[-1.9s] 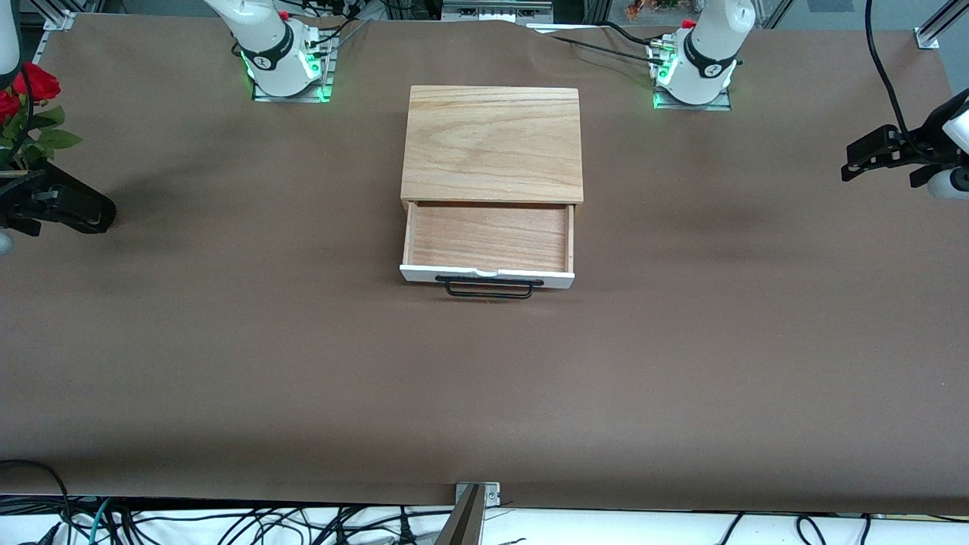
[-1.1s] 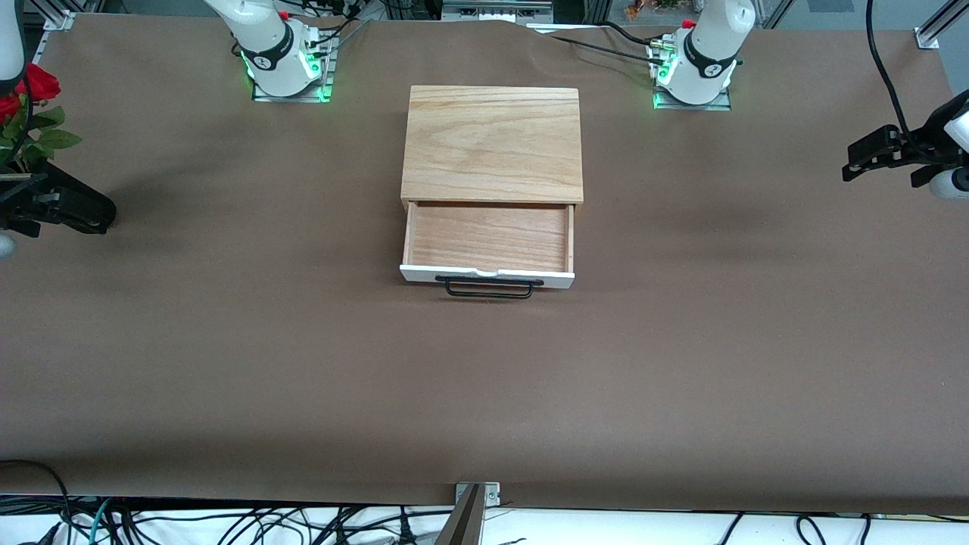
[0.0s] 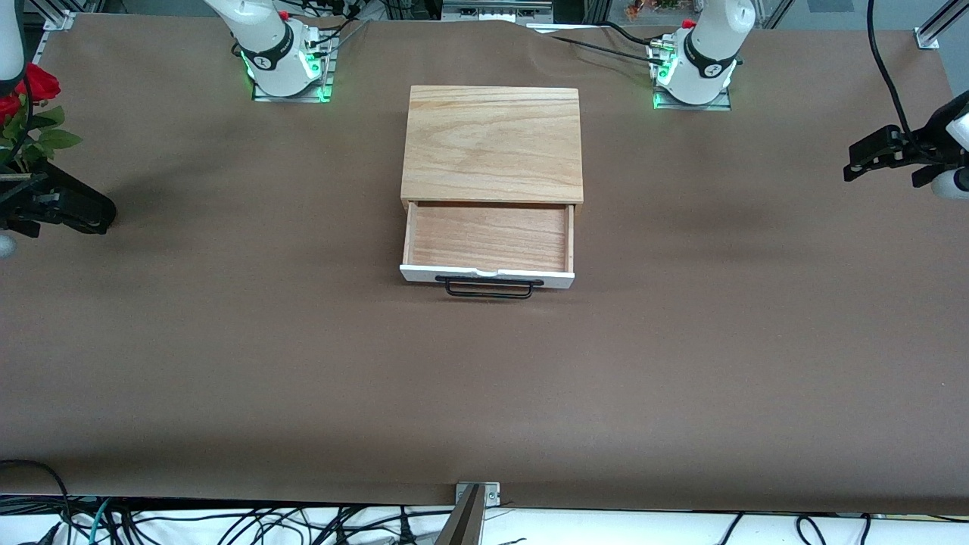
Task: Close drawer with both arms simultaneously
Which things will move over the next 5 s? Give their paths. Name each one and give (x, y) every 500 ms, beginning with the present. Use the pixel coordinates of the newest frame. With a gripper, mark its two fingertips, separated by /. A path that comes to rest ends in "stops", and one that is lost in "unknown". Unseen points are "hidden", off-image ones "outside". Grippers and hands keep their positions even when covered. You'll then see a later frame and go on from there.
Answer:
robot's left gripper: (848, 174)/(912, 178) (848, 174)/(912, 178) (848, 174)/(913, 177) (840, 182)/(902, 186) (737, 231)/(787, 242) (696, 251)/(739, 262) (646, 272)/(685, 282) (594, 290)/(633, 297) (553, 298)/(590, 302) (532, 289)/(569, 294) (519, 282)/(555, 287)
robot's right gripper: (41, 233)/(103, 230) (41, 233)/(103, 230) (41, 234)/(103, 231) (87, 246)/(143, 241) (222, 299)/(270, 285) (311, 321)/(353, 306) (369, 320)/(410, 309) (392, 311)/(431, 299) (403, 300)/(441, 289) stops

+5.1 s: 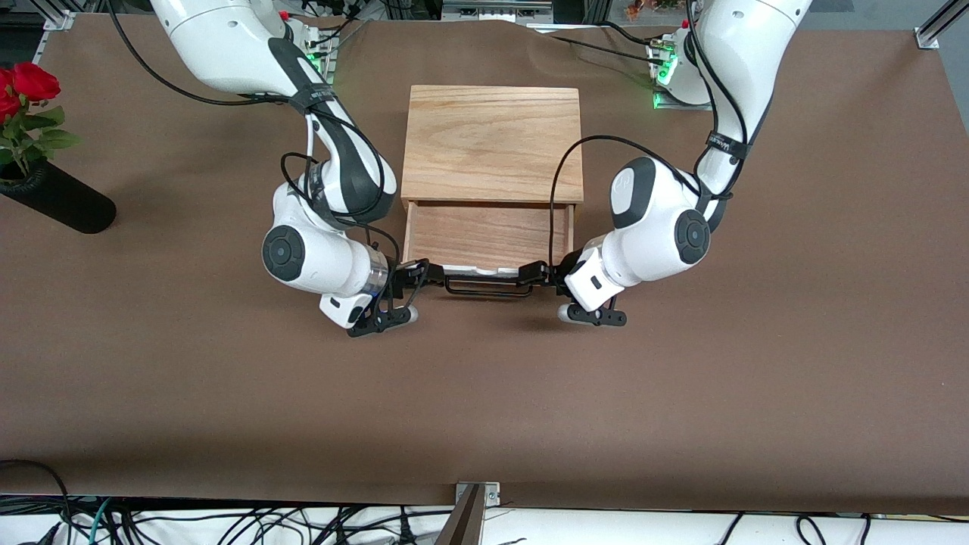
wooden drawer with white front and black handle: (489, 241) (489, 233) (491, 224) (491, 213) (492, 201) (493, 184) stops
robot's left gripper: (519, 282)/(555, 287) (513, 271)/(549, 278) (514, 264)/(550, 271) (520, 261)/(556, 267) (523, 231)/(559, 238) (525, 219)/(561, 227) (529, 197)/(564, 206) (564, 224)/(600, 231) (648, 250)/(686, 255) (739, 193)/(792, 201) (793, 172)/(855, 175)
robot's right gripper: (403, 294)/(441, 282) (407, 286)/(445, 274) (408, 279)/(446, 267) (407, 265)/(445, 251) (403, 252)/(441, 237) (399, 236)/(436, 221) (398, 223)/(435, 207) (398, 234)/(434, 217) (353, 295)/(392, 277) (247, 332)/(294, 321) (113, 317)/(175, 311)

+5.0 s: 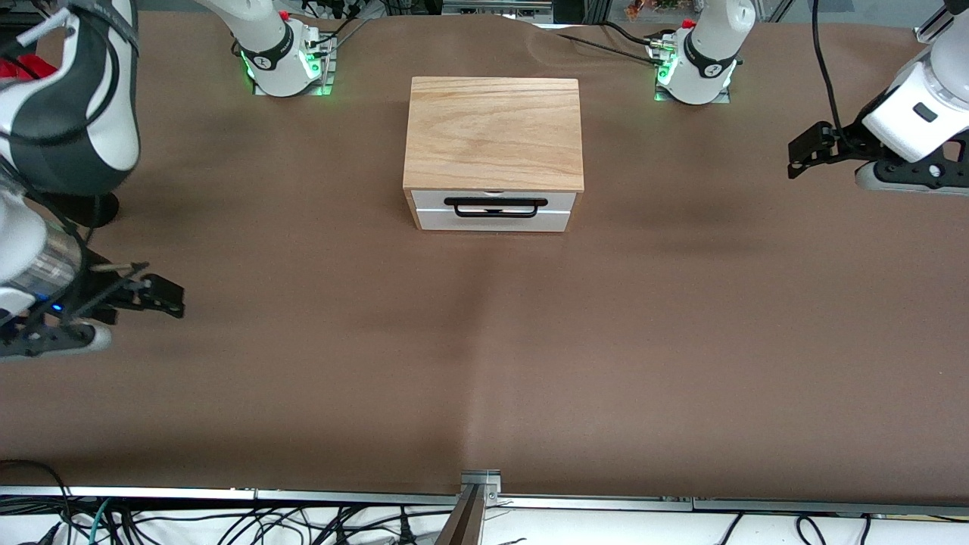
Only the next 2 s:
robot's right gripper: (118, 319)/(180, 313) (93, 307)/(161, 301) (64, 274)/(128, 269) (77, 235)/(140, 228) (87, 234)/(151, 226)

